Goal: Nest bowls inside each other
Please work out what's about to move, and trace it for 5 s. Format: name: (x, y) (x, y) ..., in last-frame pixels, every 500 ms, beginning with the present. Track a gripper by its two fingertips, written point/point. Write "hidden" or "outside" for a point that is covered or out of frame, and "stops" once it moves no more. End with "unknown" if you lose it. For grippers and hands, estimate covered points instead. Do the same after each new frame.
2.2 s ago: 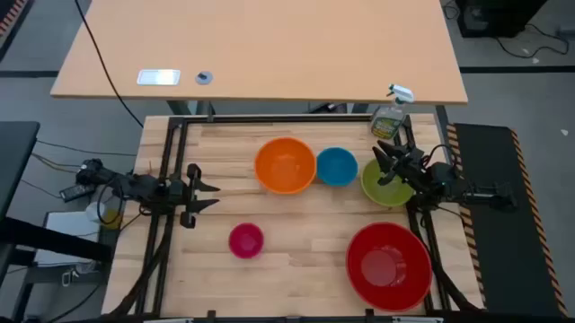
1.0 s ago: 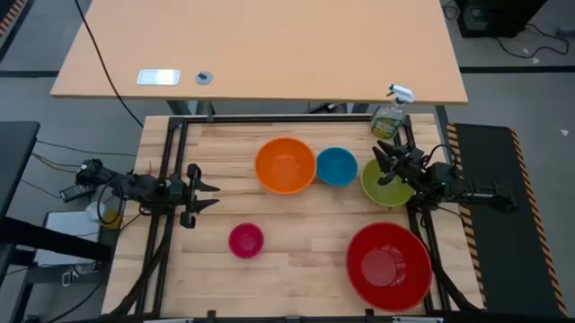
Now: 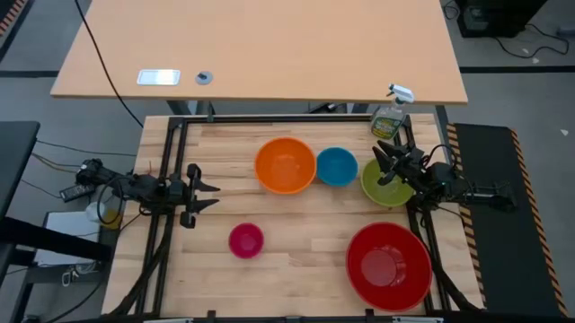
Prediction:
orange bowl: (285, 165) (285, 165) (285, 165) (285, 165) (285, 165) (285, 165) (285, 165) (286, 165) (286, 168) (294, 179) (330, 213)
robot's left gripper: (220, 190)/(219, 200) (218, 189)/(217, 198) (215, 186)/(214, 196) (209, 184)/(206, 194) (218, 180)/(217, 190) (223, 175)/(225, 189) (229, 167)/(233, 181) stops
robot's right gripper: (373, 147)/(378, 141) (373, 147)/(378, 141) (374, 146)/(378, 141) (394, 136)/(394, 131) (346, 138)/(350, 133) (331, 165)/(335, 158) (312, 168)/(319, 159) (307, 153)/(316, 144) (309, 156)/(311, 153) (311, 152)/(311, 152) (334, 191)/(334, 191)

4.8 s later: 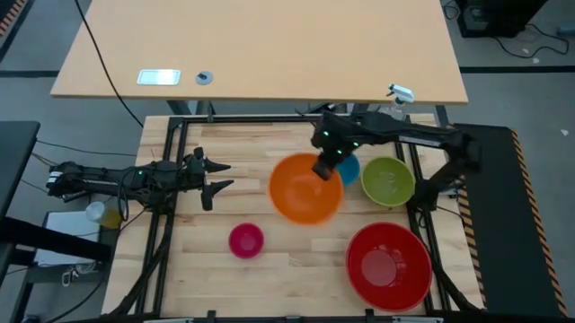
orange bowl: (305, 188) (366, 249) (394, 269) (387, 270) (384, 266) stops
green bowl: (388, 181) (388, 181) (388, 181) (388, 181) (388, 181) (388, 181) (389, 181) (390, 181) (390, 177) (393, 188) (398, 225)
robot's right gripper: (318, 169)/(318, 168) (359, 215)/(359, 214) (388, 234)/(388, 233) (385, 238)/(386, 234) (391, 234)/(392, 225) (375, 211)/(378, 203) (366, 197)/(373, 188) (372, 202)/(381, 192) (377, 199)/(378, 198) (368, 190)/(369, 189) (372, 233)/(373, 232)

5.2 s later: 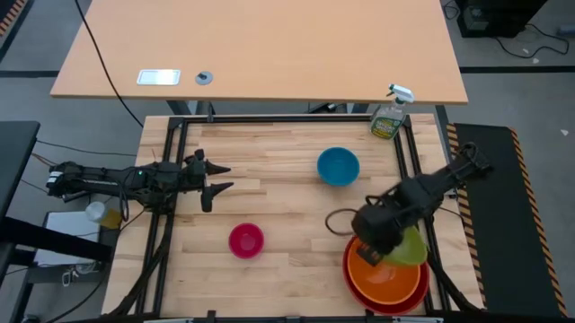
green bowl: (400, 240) (396, 267) (391, 266) (385, 264) (380, 263) stops
blue bowl: (338, 167) (338, 167) (338, 167) (338, 167) (338, 167) (338, 167) (338, 167) (347, 174) (365, 203) (382, 241) (380, 254)
robot's right gripper: (381, 255)/(382, 254) (376, 283)/(377, 282) (361, 287)/(366, 282) (359, 267)/(369, 261) (340, 206)/(348, 198) (334, 192)/(338, 178) (335, 186)/(336, 179) (341, 188)/(342, 186) (347, 219)/(348, 218) (375, 265)/(376, 264) (372, 280)/(373, 278)

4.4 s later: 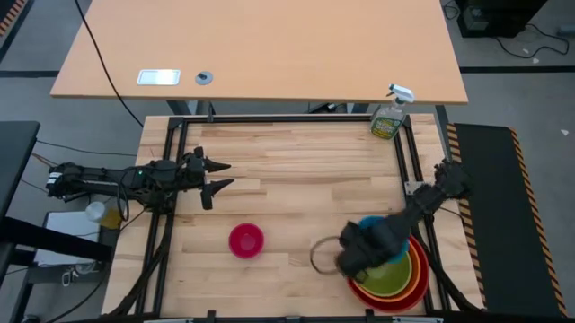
blue bowl: (383, 239) (380, 251) (378, 261) stops
small pink bowl: (246, 240) (246, 240) (246, 240) (246, 240) (246, 240) (246, 240) (249, 243) (253, 247) (290, 247) (337, 256) (372, 263)
robot's left gripper: (231, 167)/(234, 179) (231, 167)/(234, 179) (231, 166)/(234, 178) (233, 183)/(232, 196) (237, 210)/(232, 223) stops
robot's right gripper: (368, 255)/(369, 254) (371, 283)/(372, 282) (367, 285)/(373, 278) (318, 249)/(324, 242) (274, 225)/(279, 217) (256, 231)/(261, 223) (258, 234)/(262, 226) (259, 230)/(260, 230) (279, 220)/(280, 219) (348, 242)/(348, 240) (377, 242)/(378, 240)

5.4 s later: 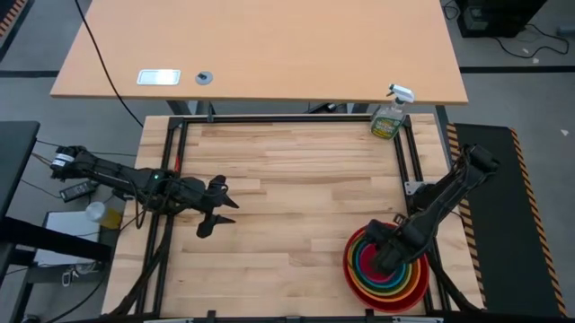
robot's left gripper: (238, 208)/(235, 222) (242, 199)/(241, 214) (246, 192)/(245, 207) (237, 176)/(237, 191) (225, 168)/(225, 181) (226, 176)/(225, 185) (226, 177)/(226, 184) (223, 171)/(223, 179) stops
robot's right gripper: (381, 247)/(382, 246) (382, 252)/(389, 245) (358, 222)/(365, 214) (343, 196)/(348, 190) (364, 171)/(365, 165) (379, 161)/(380, 155) (373, 167)/(374, 162) (366, 167)/(367, 165) (377, 153)/(377, 153) (380, 142)/(381, 141) (380, 143)/(381, 141)

